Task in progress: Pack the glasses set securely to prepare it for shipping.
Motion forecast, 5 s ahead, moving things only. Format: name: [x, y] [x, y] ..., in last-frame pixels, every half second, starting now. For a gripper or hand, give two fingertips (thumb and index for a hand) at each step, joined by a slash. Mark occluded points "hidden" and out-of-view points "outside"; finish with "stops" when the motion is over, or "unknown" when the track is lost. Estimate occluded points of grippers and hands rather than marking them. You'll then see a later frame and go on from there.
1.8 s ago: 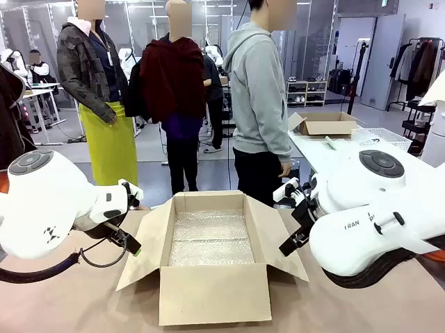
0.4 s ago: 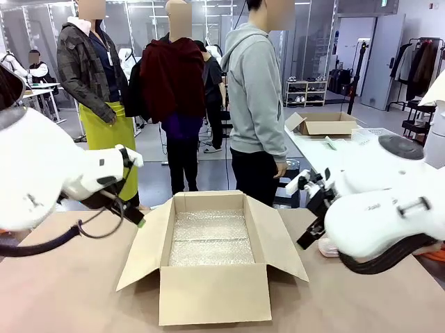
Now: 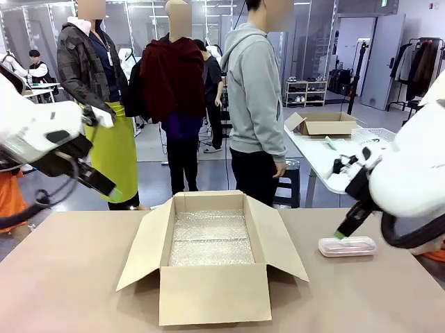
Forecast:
pink glasses case: [347, 247] [347, 247] [347, 247] [347, 247] [347, 247] [347, 247] [347, 247] [347, 247] [348, 248] [349, 245] [348, 232]
green glasses case: [332, 143] [332, 143] [332, 143] [332, 143] [330, 141] [325, 136] [318, 128] [315, 121] [311, 118] hidden hidden
hand on the left: [284, 173]/[275, 177] [284, 171]/[275, 176] [283, 169]/[274, 173] [290, 165]/[281, 169] outside outside outside [349, 112]/[350, 120] [318, 111]/[318, 118] [313, 112]/[312, 121] [311, 115]/[309, 124]
hand on the right: outside outside [286, 135]/[286, 142] [309, 130]/[308, 137] [319, 129]/[316, 136] [321, 129]/[318, 137] outside outside [305, 119]/[300, 123] outside outside
robot's left gripper: [119, 198]/[97, 185] [91, 177]/[71, 162] stops
robot's right gripper: [354, 216]/[337, 236] [379, 208]/[364, 228] [376, 207]/[374, 231] [364, 214]/[374, 235] [363, 213]/[373, 234] [352, 222]/[363, 242] [347, 233]/[357, 252] [343, 241]/[354, 260] [343, 249]/[350, 261] [344, 245]/[351, 258] [347, 218]/[354, 230]

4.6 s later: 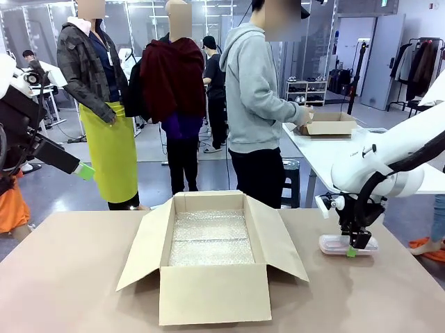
pink glasses case: [349, 245] [348, 229] [347, 213] [345, 205] [311, 197] [244, 196] [224, 212] [218, 223] [218, 228] stops
hand on the left: [311, 112]/[310, 122] [310, 116]/[308, 125] [309, 119]/[307, 128] [308, 122]/[305, 131] outside [305, 133]/[302, 140] outside outside outside outside outside
robot's right gripper: [344, 243]/[351, 255] [346, 212]/[353, 224] [339, 207]/[347, 219] [340, 207]/[347, 219] [305, 196]/[311, 207] [244, 196]/[246, 206] [224, 210]/[225, 220] [215, 221]/[216, 233] [216, 221]/[218, 236] [215, 215]/[216, 232] [216, 215]/[217, 233]

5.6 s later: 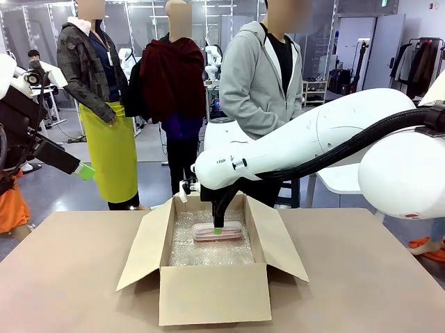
robot's right gripper: [216, 215]/[217, 233] [216, 202]/[217, 220] [235, 187]/[234, 205] [276, 180]/[266, 199] [326, 190]/[309, 209] [384, 202]/[359, 213] stops

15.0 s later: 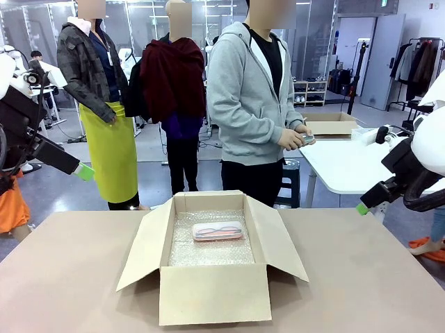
green glasses case: [305, 139] [303, 140] [302, 140] [302, 140] [302, 141] [303, 141] [303, 142] [321, 168] [338, 205] [344, 246] [344, 246]
hand on the left: [303, 137]/[301, 146] [302, 138]/[300, 146] [301, 138]/[299, 146] [300, 138]/[299, 147] [301, 139]/[299, 147] [302, 140]/[300, 149] [304, 142]/[301, 151] [323, 169]/[320, 179] [339, 206]/[334, 213] [338, 233]/[332, 243] [310, 180]/[307, 189]
hand on the right: [311, 135]/[312, 143] [310, 135]/[311, 143] [309, 135]/[310, 144] [308, 135]/[309, 144] [308, 135]/[309, 144] [309, 135]/[309, 144] [309, 136]/[309, 144] [308, 142]/[302, 147] [304, 142]/[298, 147] [303, 139]/[297, 143] [311, 135]/[305, 140]

